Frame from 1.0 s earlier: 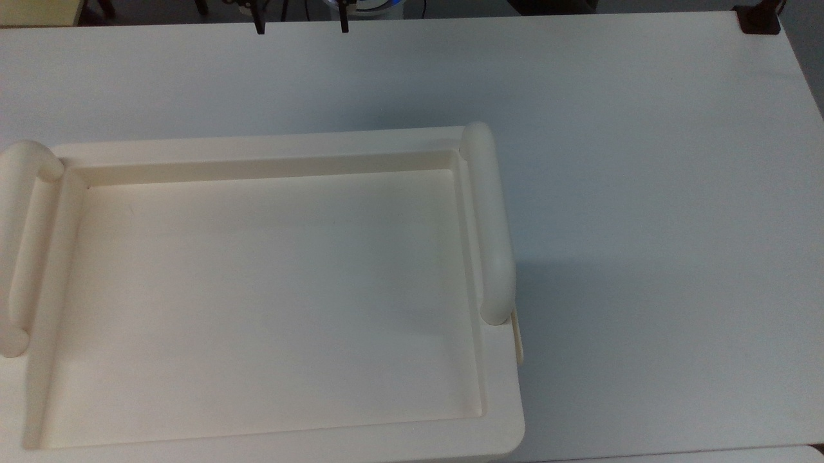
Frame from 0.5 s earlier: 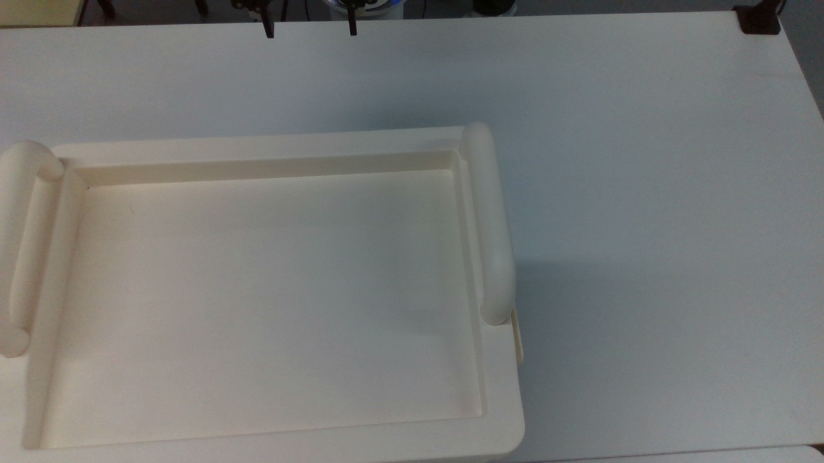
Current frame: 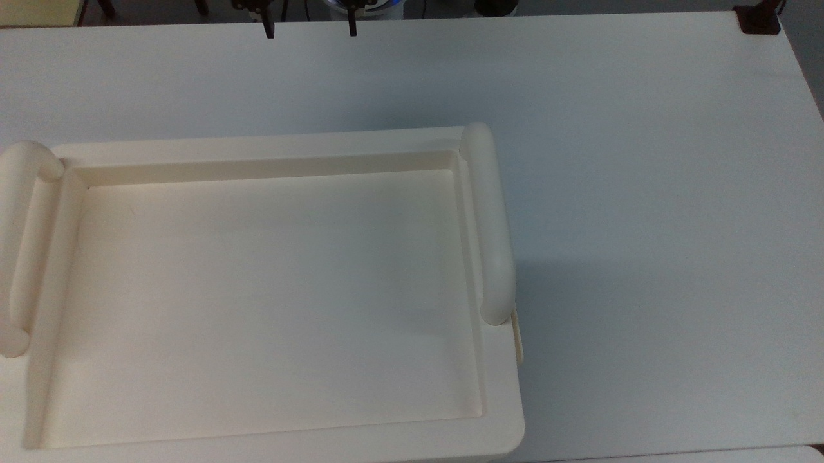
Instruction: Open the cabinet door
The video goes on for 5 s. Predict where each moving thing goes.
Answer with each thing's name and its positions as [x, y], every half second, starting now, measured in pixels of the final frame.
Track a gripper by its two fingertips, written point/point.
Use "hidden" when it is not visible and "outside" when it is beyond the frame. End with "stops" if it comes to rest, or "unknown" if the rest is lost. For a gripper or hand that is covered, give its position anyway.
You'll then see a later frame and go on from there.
cream cabinet door: hidden hidden hidden hidden hidden hidden hidden hidden [281, 183] [262, 149] [208, 132]
cream plastic cabinet with handles: [263, 301] [263, 301] [263, 301] [263, 301] [263, 301] [263, 301] [264, 306] [263, 304] [263, 304] [259, 306] [250, 313]
gripper: [280, 27]/[355, 23] [278, 27]/[352, 22] [283, 47]/[357, 36] [322, 89]/[384, 76] [367, 142]/[428, 129] [388, 179]/[434, 170] [408, 183]/[423, 180] [406, 179]/[421, 176] [393, 128]/[407, 125] [351, 76]/[369, 72] [221, 30]/[257, 27]

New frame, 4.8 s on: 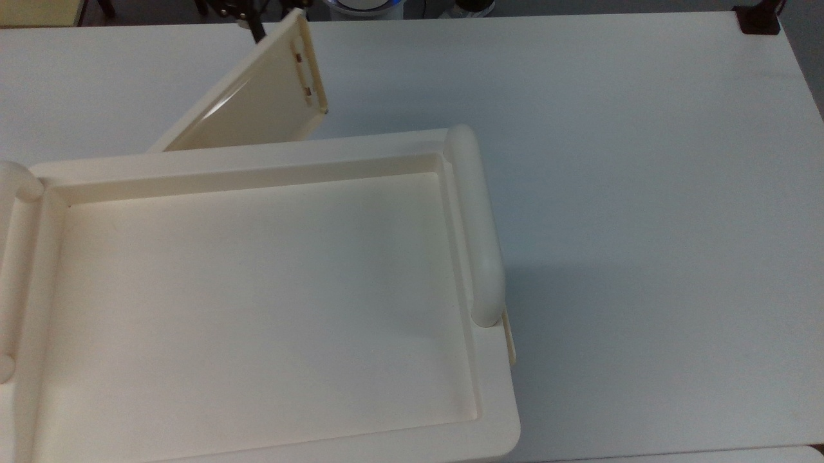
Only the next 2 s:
cream cabinet door: [229, 134] [163, 127] [105, 122] [89, 126] [94, 125]
gripper: [270, 41]/[301, 37] outside outside outside outside

